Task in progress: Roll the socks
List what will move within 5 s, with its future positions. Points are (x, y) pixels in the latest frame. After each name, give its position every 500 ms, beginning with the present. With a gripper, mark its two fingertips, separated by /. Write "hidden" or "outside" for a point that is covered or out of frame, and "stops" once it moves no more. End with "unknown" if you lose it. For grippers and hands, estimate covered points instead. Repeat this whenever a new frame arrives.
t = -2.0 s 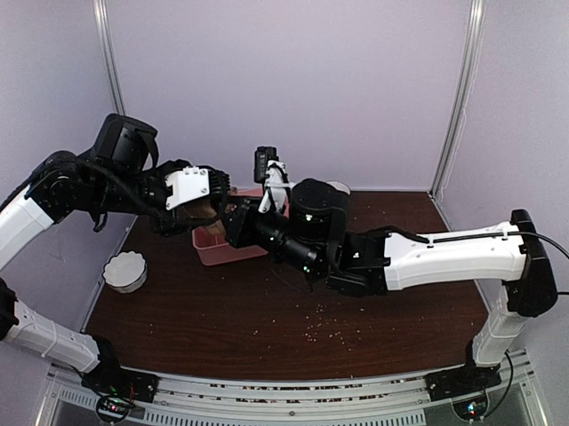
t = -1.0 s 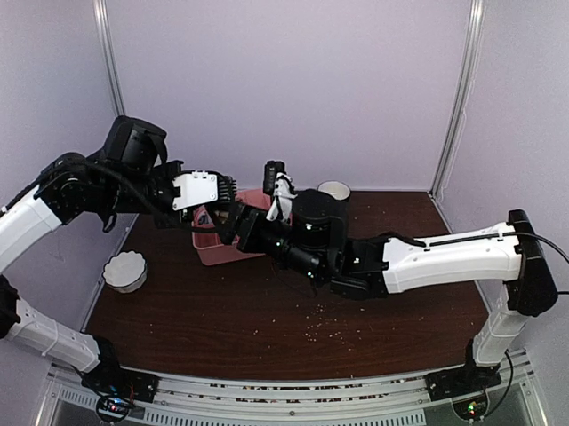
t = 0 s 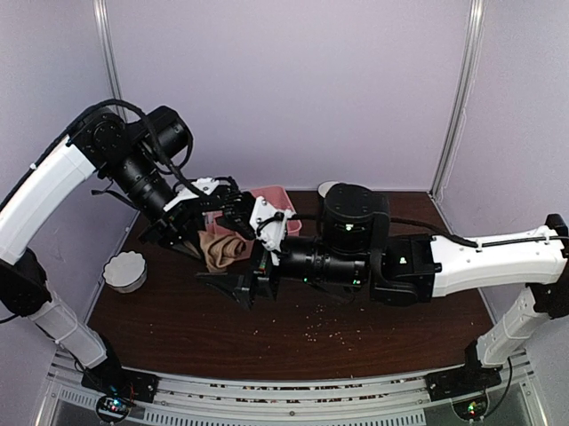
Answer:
tan sock bundle: (221, 249) (210, 251) (218, 238) (219, 215) (222, 208) (209, 218) (203, 214) (198, 213) (190, 211) (198, 246) (206, 267)
robot's left gripper: (210, 259)/(209, 260) (207, 260)/(205, 264) (204, 221)/(188, 257) (199, 179)/(198, 219) (193, 198)/(187, 238) (202, 205)/(196, 238) (193, 208)/(192, 215) (188, 209)/(188, 210) (178, 205)/(178, 206) (194, 250)/(194, 251) (198, 260)/(199, 261)
robot's right gripper: (196, 277)/(216, 222) (203, 244)/(205, 240) (217, 227)/(220, 224) (213, 205)/(217, 204) (221, 202)/(222, 204) (208, 208)/(209, 211) (205, 201)/(204, 204) (199, 196)/(197, 207) (231, 189)/(243, 197) (224, 210)/(243, 194) (202, 270)/(213, 262)

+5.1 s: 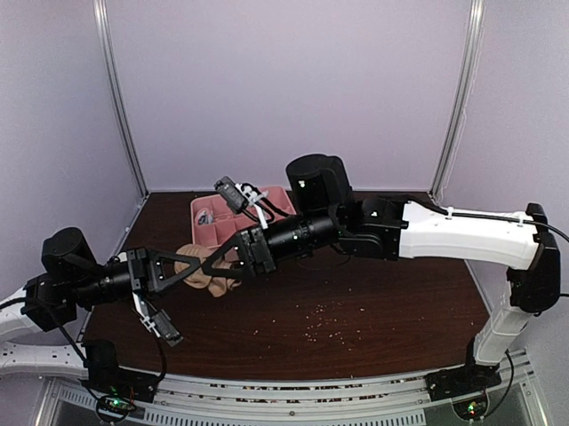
tan sock bundle: (207, 269) (207, 264) (272, 224) (242, 203) (223, 207) (215, 216) (214, 219) (208, 220) (194, 215) (200, 226) (204, 234)
robot's left gripper: (199, 261)/(199, 262) (205, 238)/(203, 251) (188, 152)/(189, 204) (219, 184)/(213, 204) (226, 184)/(206, 198) (220, 197)/(204, 214) (216, 206)/(216, 207) (208, 212)/(209, 213) (194, 205)/(195, 205) (207, 211)/(208, 212) (200, 228)/(201, 229)
robot's right gripper: (204, 268)/(210, 263) (209, 254)/(210, 254) (280, 226)/(281, 225) (246, 205)/(247, 204) (225, 218)/(225, 216) (224, 218)/(225, 216) (220, 222)/(221, 221) (254, 217)/(270, 204) (303, 207)/(337, 201) (303, 217)/(336, 212) (302, 223)/(335, 218)

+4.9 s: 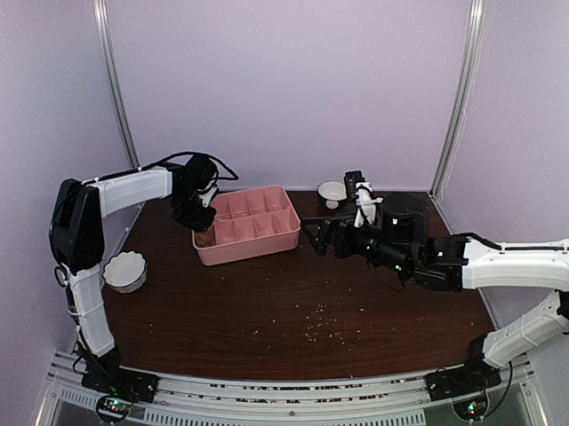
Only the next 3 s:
robot's left gripper: (200, 227)/(201, 228) (205, 231)/(206, 232) (191, 219)/(218, 232) (149, 181)/(178, 195) (131, 239)/(159, 248) (126, 236)/(155, 242) (120, 226)/(150, 230)
robot's right gripper: (302, 223)/(335, 217) (300, 225)/(333, 220) (302, 226)/(335, 222) (340, 208)/(376, 208) (412, 229)/(448, 233) (430, 225)/(464, 228) (436, 227)/(468, 233)

